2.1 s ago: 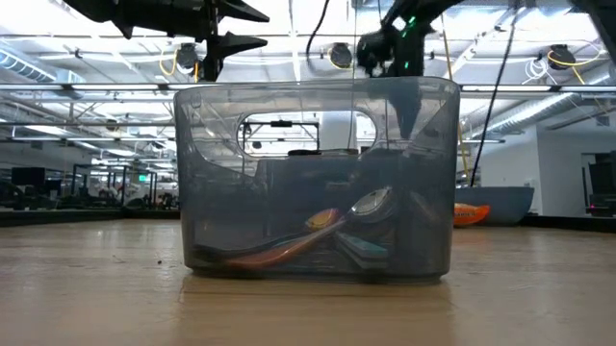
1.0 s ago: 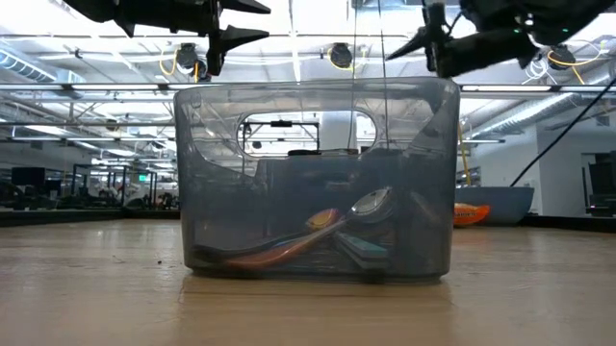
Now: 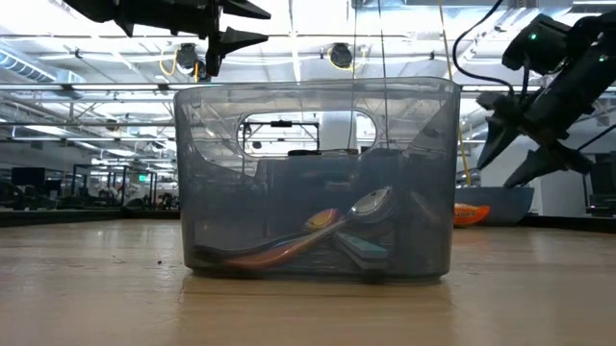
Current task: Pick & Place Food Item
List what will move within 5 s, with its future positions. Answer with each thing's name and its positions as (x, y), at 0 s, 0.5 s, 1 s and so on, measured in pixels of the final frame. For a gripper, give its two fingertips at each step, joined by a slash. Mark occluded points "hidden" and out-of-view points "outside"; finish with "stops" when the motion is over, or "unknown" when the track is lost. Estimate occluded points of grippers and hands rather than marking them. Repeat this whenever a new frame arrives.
orange snack bag: (458, 214) (458, 214) (458, 214) (458, 214) (456, 215) (435, 195) (425, 142) (418, 94) (412, 51) (405, 9) hidden
robot's left gripper: (269, 35)/(270, 14) (269, 35)/(270, 14) (269, 35)/(271, 15) (267, 39)/(269, 20) (267, 39)/(269, 19) (267, 39)/(269, 19) (267, 40)/(269, 21) (268, 34)/(270, 14) (315, 9)/outside outside outside
robot's right gripper: (477, 161)/(501, 178) (469, 188)/(493, 204) (465, 185)/(486, 203) (464, 194)/(478, 206) (465, 202)/(468, 205) (445, 181)/(445, 181) (424, 120)/(424, 120) (432, 50)/(432, 50) outside outside outside

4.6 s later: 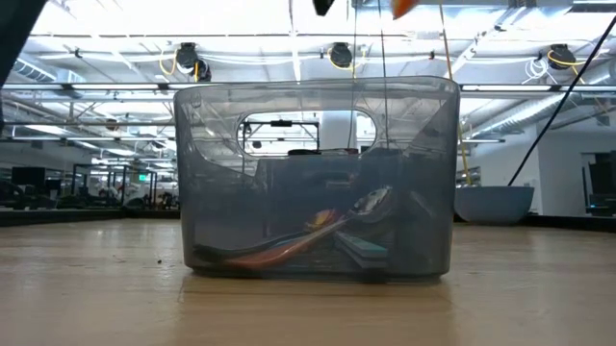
orange snack bag: (404, 0) hidden hidden hidden hidden hidden hidden hidden hidden (386, 0) (342, 13)

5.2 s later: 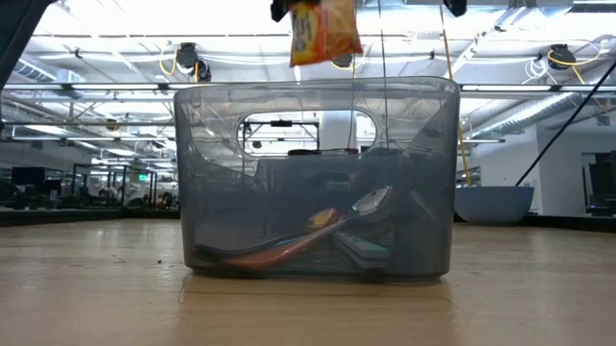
orange snack bag: (324, 21) (314, 101) (314, 141) (317, 161) (318, 176) (320, 182) stops
robot's left gripper: (319, 1)/(319, 1) (313, 79)/(313, 79) (316, 111)/(316, 111) (317, 128)/(317, 128) (315, 160)/(316, 159) (320, 156)/(322, 154) (302, 123)/(309, 112) (261, 28)/(265, 14) outside (172, 3)/(172, 1) (158, 28)/(158, 24)
robot's right gripper: outside (396, 4)/(398, 32) (400, 9)/(401, 38) (400, 10)/(400, 39) (400, 11)/(401, 39) (400, 10)/(401, 39) (400, 10)/(401, 39) (401, 15)/(401, 42) outside/(430, 1) (467, 10)/(467, 10) (473, 64)/(473, 64)

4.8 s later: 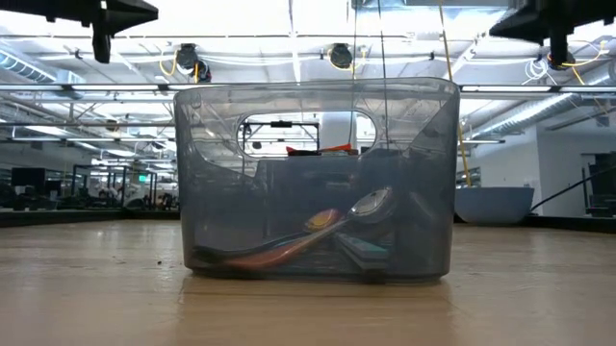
robot's left gripper: (162, 17)/(161, 12) (160, 43)/(160, 38) (166, 79)/(167, 75) (164, 89)/(164, 84) (157, 114)/(159, 111) (145, 131)/(147, 128) (153, 133)/(155, 131) (156, 152)/(158, 150) (162, 148)/(164, 146) stops
robot's right gripper: (486, 31)/(486, 31) (461, 90)/(461, 90) (463, 127)/(463, 127) (466, 131)/(466, 131) (468, 122)/(468, 122) (468, 121)/(468, 121) (467, 120)/(467, 120) (465, 100)/(465, 100) (463, 110)/(463, 110) (463, 121)/(463, 121) (463, 119)/(463, 119)

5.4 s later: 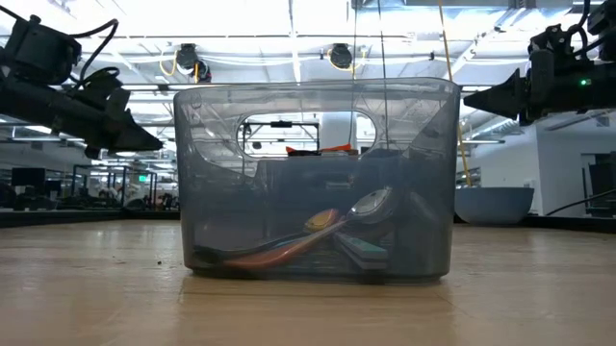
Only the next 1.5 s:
robot's left gripper: (164, 147)/(165, 145) (162, 128)/(164, 126) (160, 117)/(162, 115) (160, 117)/(162, 115)

